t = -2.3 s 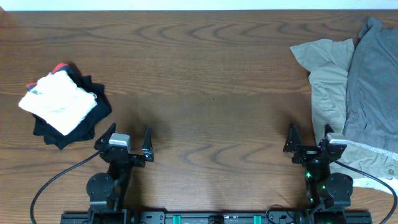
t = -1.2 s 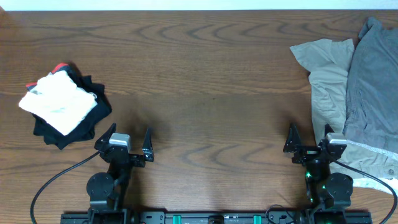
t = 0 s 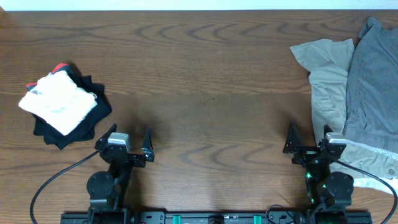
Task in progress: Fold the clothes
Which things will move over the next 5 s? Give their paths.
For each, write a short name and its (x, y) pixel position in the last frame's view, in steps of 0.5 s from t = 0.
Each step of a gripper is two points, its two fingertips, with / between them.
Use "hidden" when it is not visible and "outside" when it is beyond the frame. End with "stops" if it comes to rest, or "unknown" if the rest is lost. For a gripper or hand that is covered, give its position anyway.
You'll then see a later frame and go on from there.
grey shorts: (376, 91) (376, 91) (376, 91) (376, 91) (376, 91) (378, 84) (370, 88) (326, 111) (294, 114) (272, 111) (268, 111)
khaki shorts: (352, 112) (352, 112) (352, 112) (352, 112) (352, 112) (351, 112) (338, 113) (320, 123) (299, 125) (284, 123) (281, 123)
robot's left gripper: (118, 126)/(150, 131) (115, 117)/(147, 119) (118, 121)/(149, 119) (118, 121)/(149, 119) (118, 121)/(149, 119) (118, 121)/(149, 119) (118, 121)/(149, 119) (118, 120)/(149, 118) (120, 115)/(150, 115) (121, 114)/(152, 113) (156, 105)/(184, 111)
robot's right gripper: (291, 125)/(323, 127) (295, 114)/(329, 118) (300, 95)/(334, 100) (344, 115)/(364, 126) (344, 121)/(359, 130) (358, 120)/(358, 120) (348, 84)/(348, 84) (246, 102)/(246, 102) (208, 91)/(208, 91) (202, 89)/(214, 79) (265, 92)/(284, 90)

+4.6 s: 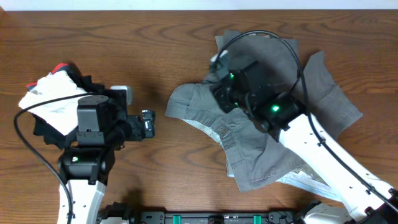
grey shorts: (268, 111) (268, 111) (254, 106) (217, 96) (200, 93) (199, 93) (200, 94) (233, 87) (234, 93) (232, 99) (228, 105)
khaki shorts: (281, 123) (281, 123) (266, 121) (228, 117) (211, 114) (209, 113) (210, 113) (272, 119) (306, 134) (327, 142) (341, 143)
robot's left gripper: (126, 112)/(156, 113) (159, 104)/(185, 109) (171, 108)/(180, 109) (141, 66)/(141, 66) (129, 57)/(130, 57) (129, 57)/(130, 57) (129, 57)/(130, 57) (131, 59)/(132, 59) (133, 60)/(133, 60) (133, 63)/(134, 63) (130, 68)/(132, 68)
robot's right gripper: (216, 88)/(231, 78) (270, 93)/(288, 91) (276, 97)/(290, 96) (286, 108)/(295, 108) (265, 130)/(274, 128) (249, 159)/(260, 156) (252, 160)/(252, 160) (338, 111)/(338, 111) (383, 132)/(383, 132) outside outside

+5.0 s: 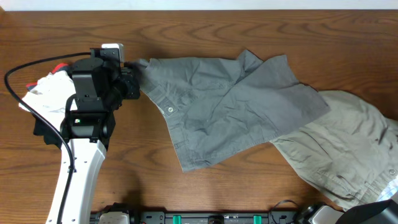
khaki shorts: (341, 143) (339, 141) (338, 141) (345, 135) (358, 126) (373, 126) (377, 127) stops
robot's left gripper: (130, 68)/(132, 68) (129, 71)/(134, 71) (130, 71)/(134, 71) (130, 71)/(134, 71) (130, 72)/(134, 71) (130, 72)/(134, 71) (128, 78)/(138, 78) (134, 93)/(148, 92) (169, 153)/(182, 151) (181, 159)/(193, 155) (186, 166)/(197, 160)
robot's right gripper: outside (347, 93)/(368, 103) (336, 112)/(356, 121) (324, 119)/(344, 128) (352, 115)/(352, 115) outside (386, 98)/outside (345, 94)/(365, 105) stops

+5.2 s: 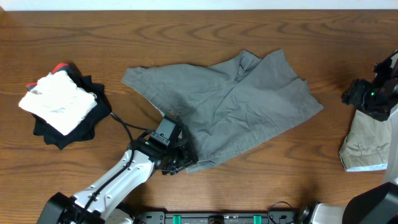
grey shorts: (226, 106) (222, 110) (215, 118) (215, 118) (205, 127) (201, 131) (200, 131) (200, 131) (200, 131) (217, 125) (221, 117)
robot's left gripper: (189, 165)/(199, 160) (176, 165)/(176, 165) (149, 150)/(150, 150) (148, 149)/(148, 149) (143, 164)/(143, 164) (129, 150)/(130, 150) (123, 142)/(127, 140) (138, 128)/(139, 127) (156, 139)/(157, 139) (158, 143)/(159, 143) (160, 141)/(161, 141)
robot's right gripper: (343, 95)/(363, 105) (342, 98)/(362, 109) (304, 123)/(322, 131) (285, 145)/(297, 151) (278, 160)/(278, 160) (271, 170)/(275, 172) (280, 115)/(286, 118) (259, 91)/(270, 91) (244, 104)/(245, 104) (279, 59)/(279, 59) (316, 54)/(323, 53)

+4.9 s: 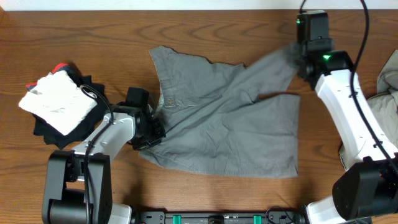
grey shorts: (221, 116) (222, 118) (222, 118) (222, 118) (222, 118) (222, 118) (222, 118) (235, 104) (240, 99) (237, 104) (237, 105)
robot's left gripper: (160, 141)/(161, 141) (160, 138)/(160, 138) (160, 76)/(160, 76) (178, 86)/(179, 86) (179, 94)/(180, 94) (179, 94)/(180, 94) (179, 95)/(180, 94) (181, 96)/(182, 96) (183, 97)/(184, 97) (181, 100)/(182, 100) (184, 112)/(185, 112)
robot's right gripper: (309, 49)/(316, 49) (312, 66)/(322, 66) (300, 71)/(312, 73) (293, 77)/(307, 82) (321, 67)/(332, 79) (288, 75)/(296, 93) (279, 69)/(279, 69) (294, 34)/(294, 34) (344, 87)/(348, 88) (308, 90)/(311, 90) (296, 114)/(298, 114)

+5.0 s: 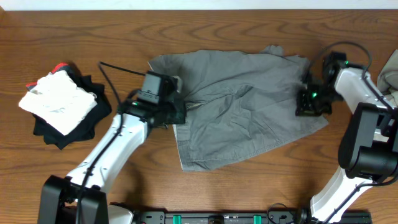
grey shorts: (237, 105) (231, 113) (220, 119) stops
robot's left gripper: (184, 112)/(185, 112) (189, 129)/(192, 129) (188, 131)/(192, 131) (198, 128)/(201, 129) (226, 136)/(229, 137) (231, 150)/(234, 151) stops
robot's right gripper: (296, 114)/(298, 114) (286, 143)/(286, 143) (267, 161)/(269, 161) (281, 115)/(290, 117) (288, 83)/(295, 84) (276, 87)/(283, 88) (297, 66)/(297, 66) (314, 48)/(324, 51) (275, 78)/(284, 80) (275, 77)/(284, 79) (280, 65)/(289, 69)

